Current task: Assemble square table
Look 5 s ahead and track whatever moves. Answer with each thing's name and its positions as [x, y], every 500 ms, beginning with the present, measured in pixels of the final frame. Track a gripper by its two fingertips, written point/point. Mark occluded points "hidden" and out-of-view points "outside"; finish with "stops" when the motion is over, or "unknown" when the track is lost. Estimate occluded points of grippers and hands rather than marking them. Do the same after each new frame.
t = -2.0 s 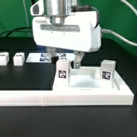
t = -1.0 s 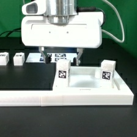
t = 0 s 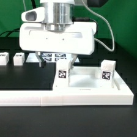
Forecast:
white square tabletop with two legs: [84, 81] [84, 81] [84, 81] [84, 81] [84, 81] [84, 81] [84, 81] [84, 81] [84, 81] [82, 81] [82, 81]
gripper: [45, 67]/[67, 69] [43, 67]/[66, 69] [39, 68]/[62, 70] [38, 72]/[60, 74] [38, 72]/[60, 73] [37, 72]/[60, 72] [39, 73]/[62, 73] [41, 77]/[63, 77] [44, 79]/[65, 79] [52, 79]/[56, 79] [53, 79]/[55, 79]

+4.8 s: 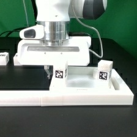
white square tabletop with two legs: [82, 81] [82, 81] [81, 80] [79, 78] [74, 75] [72, 73] [73, 73] [75, 73] [76, 74] [78, 74] [80, 74]
gripper: [53, 79]/[55, 79] [53, 79]/[55, 79] [53, 79]/[55, 79] [50, 79]/[52, 79] [47, 79]/[49, 79] [49, 79]/[51, 79] [49, 79]/[50, 79] [60, 82]/[61, 82] [59, 82]/[60, 81] [70, 84]/[70, 84] [73, 85]/[73, 84]

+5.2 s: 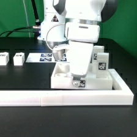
white square tabletop with two legs: [81, 74] [80, 75] [72, 75] [63, 74] [57, 73] [49, 75] [43, 78] [39, 78] [35, 80] [31, 80] [28, 80]
gripper: [77, 85]/[77, 84] [76, 85]/[76, 85] [77, 85]/[76, 84] [76, 85]/[75, 85] [80, 85]/[78, 84] [74, 86]/[72, 85] [68, 87]/[66, 87] [69, 84]/[67, 84] [66, 85]/[64, 85] [59, 86]/[57, 85] [58, 86]/[56, 85]

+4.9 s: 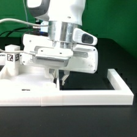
white square tabletop with two legs: [28, 80] [30, 80] [52, 79] [68, 78] [79, 77] [78, 79] stops
gripper: [58, 86]/[56, 85] [61, 85]/[59, 85] [82, 84]/[79, 84] [98, 84]/[95, 84] [107, 82]/[104, 82] [111, 74]/[93, 70] [102, 57]/[77, 52] [72, 48]/[47, 43] [70, 48]/[46, 44] [52, 54]/[36, 51] [32, 52]/[25, 51]

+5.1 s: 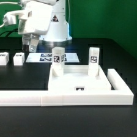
gripper: [29, 52]/[25, 51] [25, 53]/[29, 53] [18, 53]/[32, 54] [7, 53]/[28, 54] [8, 54]/[30, 55] [7, 55]/[28, 55] [6, 55]/[27, 55] [5, 56]/[25, 56] [9, 56]/[28, 56] [10, 53]/[29, 53] [9, 58]/[28, 57]

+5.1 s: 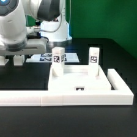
white table leg: [19, 59] [19, 59] [20, 59] [20, 59] [21, 59] [21, 58] [22, 54] [21, 54] [19, 53] [18, 53] [22, 51]
gripper: [8, 58]/[27, 57] [8, 58]/[26, 57] [10, 59]/[28, 58] [13, 59]/[28, 58] [16, 59]/[24, 59] [16, 58]/[24, 57] [18, 53]/[27, 52] [17, 57]/[26, 56] [15, 53]/[25, 53] [14, 53]/[24, 52] [29, 51]/[39, 51]

